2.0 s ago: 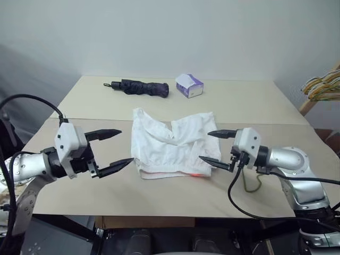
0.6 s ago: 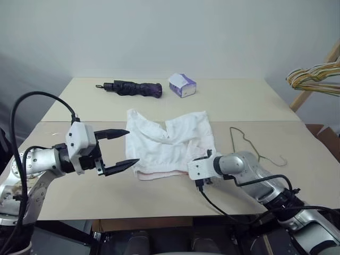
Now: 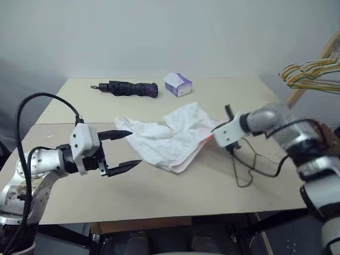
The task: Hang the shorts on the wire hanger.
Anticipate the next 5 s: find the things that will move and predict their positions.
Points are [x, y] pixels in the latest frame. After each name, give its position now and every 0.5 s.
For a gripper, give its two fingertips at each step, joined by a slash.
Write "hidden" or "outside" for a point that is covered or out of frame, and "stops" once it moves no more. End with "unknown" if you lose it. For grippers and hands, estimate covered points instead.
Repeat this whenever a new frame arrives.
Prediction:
white shorts: [171, 138] [177, 136] [179, 136] stops
green wire hanger: [246, 156] [242, 153] [243, 153] [244, 154] [242, 152] [243, 153] [243, 153] [243, 153] stops
left gripper: [133, 133]/[142, 160] [135, 133]/[144, 160] [137, 132]/[146, 160] [137, 134]/[146, 161] [126, 148]/[127, 172] [130, 148]/[130, 162] [132, 154]/[132, 158] [133, 153]/[132, 158] [133, 151]/[133, 158] [136, 149]/[134, 158] [138, 148]/[136, 161]
right gripper: [211, 131]/[212, 134] [214, 127]/[215, 149] [177, 158]/[176, 174] [182, 164]/[182, 167] [203, 160]/[202, 164] [208, 155]/[205, 161] stops

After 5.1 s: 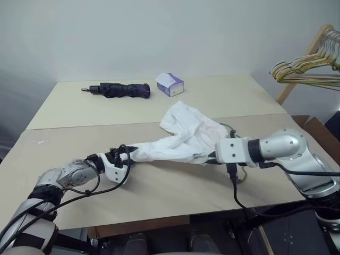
white shorts: [181, 137] [180, 137] [180, 138] [179, 146] [175, 164] [171, 109] [163, 51] [165, 123] [160, 150] [161, 165] [167, 168]
green wire hanger: [240, 151] [240, 151] [239, 151] [239, 151] [239, 151] [240, 151] [244, 152] [232, 147] [230, 149] [232, 150] [236, 151]
left gripper: [139, 148]/[137, 161] [135, 150]/[134, 161] [131, 154]/[130, 157] [119, 165]/[118, 168] [106, 202]/[107, 206] [115, 73]/[114, 76] outside [117, 132]/[116, 134] [115, 199]/[115, 203] [115, 199]/[112, 214] [119, 160]/[115, 188]
right gripper: [208, 155]/[205, 162] [207, 155]/[205, 162] [208, 157]/[205, 164] [211, 168]/[210, 174] [222, 187]/[224, 193] [211, 92]/[211, 96] [209, 28]/[209, 31] [210, 130]/[211, 133] [208, 162]/[211, 167] [219, 166]/[220, 178] [235, 158]/[232, 179]

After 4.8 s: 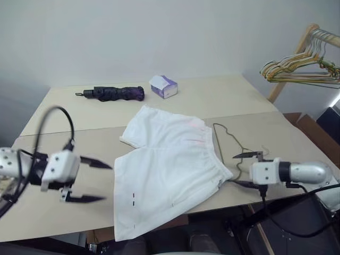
white shorts: [166, 168] [167, 168] [168, 167] [169, 166] [165, 167] [159, 171] [158, 171] [158, 171] [157, 171] [161, 169] [163, 168]
green wire hanger: [235, 151] [237, 151] [239, 150] [253, 143] [234, 81] [185, 114] [181, 110] [182, 108] [176, 140] [187, 140] [187, 137]
left gripper: [113, 168]/[106, 198] [127, 146]/[127, 173] [139, 130]/[145, 154] [150, 126]/[156, 150] [151, 101]/[164, 118] [155, 119]/[162, 139] [157, 136]/[161, 148] [158, 138]/[159, 141] [142, 144]/[143, 147] [152, 144]/[152, 147] [154, 142]/[154, 144]
right gripper: [232, 157]/[231, 181] [240, 160]/[234, 176] [246, 163]/[237, 172] [253, 159]/[251, 161] [258, 99]/[257, 102] [213, 107]/[213, 110] [210, 101]/[210, 104] [212, 100]/[211, 104] [212, 126]/[211, 154] [213, 139]/[213, 159] [210, 145]/[209, 151]

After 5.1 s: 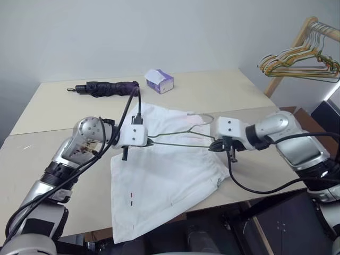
white shorts: [164, 167] [164, 167] [165, 167] [166, 166] [167, 166] [167, 166] [167, 167] [168, 166] [168, 166] [170, 164] [171, 164]
green wire hanger: [187, 136] [214, 142] [257, 152] [249, 151] [249, 152] [242, 151] [234, 146] [235, 143] [236, 140] [239, 135] [243, 142]
left gripper: [154, 141]/[154, 144] [146, 124]/[149, 144] [149, 126]/[151, 153] [154, 125]/[157, 151] [152, 127]/[156, 153] [150, 127]/[155, 153] [147, 127]/[153, 154] stops
right gripper: [209, 147]/[208, 150] [228, 168]/[228, 171] [256, 183]/[256, 185] [247, 178]/[248, 181] [248, 182]/[248, 184] [245, 180]/[245, 183] [241, 175]/[241, 177] [242, 171]/[243, 173] [243, 168]/[243, 170] [243, 163]/[243, 165] [246, 170]/[247, 172]

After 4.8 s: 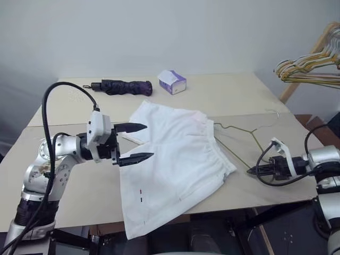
white shorts: [171, 164] [170, 164] [170, 164] [170, 164] [168, 163] [166, 163] [163, 161] [158, 162] [154, 166] [152, 169] [152, 169]
green wire hanger: [244, 142] [240, 140] [235, 143] [230, 141] [225, 136] [220, 132] [206, 119] [190, 114] [182, 118] [177, 122] [177, 117]
left gripper: [148, 126]/[154, 154] [147, 129]/[154, 155] [147, 130]/[154, 156] [147, 129]/[154, 156] [147, 130]/[154, 156] [147, 130]/[155, 157] [139, 103]/[150, 131] [133, 81]/[145, 113] [138, 104]/[145, 131] [142, 123]/[145, 138] [143, 130]/[146, 132]
right gripper: [246, 171]/[247, 173] [245, 169]/[246, 171] [244, 173]/[244, 175] [239, 170]/[239, 172] [232, 164]/[232, 166] [225, 158]/[226, 160] [220, 144]/[220, 147] [214, 137]/[214, 139] [208, 143]/[207, 146] [205, 145]/[204, 149] [224, 131]/[218, 145]

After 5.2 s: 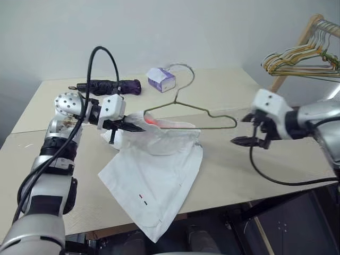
green wire hanger: [176, 110] [175, 104] [175, 103] [167, 110] [160, 118] [158, 118] [158, 121] [158, 122] [158, 123] [158, 129] [158, 134]
left gripper: [144, 129]/[146, 131] [145, 127]/[147, 129] [146, 126]/[148, 129] [138, 131]/[140, 133] [132, 135]/[133, 137] [131, 136]/[132, 138] [130, 138]/[132, 140] [131, 139]/[132, 140] [131, 140]/[133, 142] [131, 142]/[132, 144] [131, 143]/[132, 145]
right gripper: [241, 120]/[231, 141] [215, 140]/[203, 151] [190, 138]/[183, 141] [196, 136]/[191, 138] [200, 134]/[199, 137] [202, 135]/[201, 138] stops

